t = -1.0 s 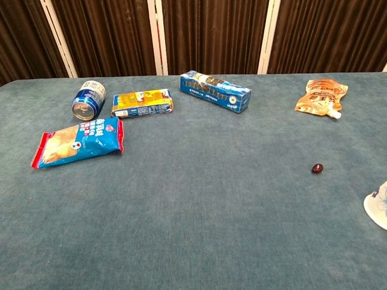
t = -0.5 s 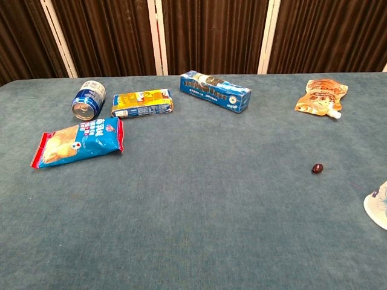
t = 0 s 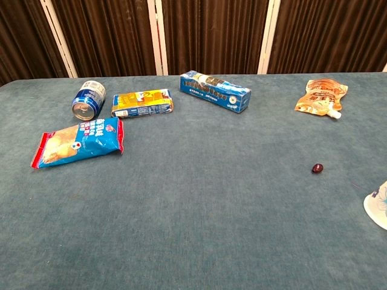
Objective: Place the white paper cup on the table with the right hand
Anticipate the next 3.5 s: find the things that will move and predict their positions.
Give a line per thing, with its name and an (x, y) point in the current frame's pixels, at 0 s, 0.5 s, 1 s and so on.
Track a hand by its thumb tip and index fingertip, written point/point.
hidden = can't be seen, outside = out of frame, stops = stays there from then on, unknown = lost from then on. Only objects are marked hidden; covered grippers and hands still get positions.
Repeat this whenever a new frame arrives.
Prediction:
white paper cup with blue flower print: (383, 204) (383, 204) (384, 208) (378, 199) (354, 157) (334, 159) (328, 162) (327, 161)
right black-and-white robot hand: outside outside outside outside (371, 149)/(353, 120) (353, 159)/(338, 132) (349, 163)/(332, 126) (354, 162)/(332, 109)

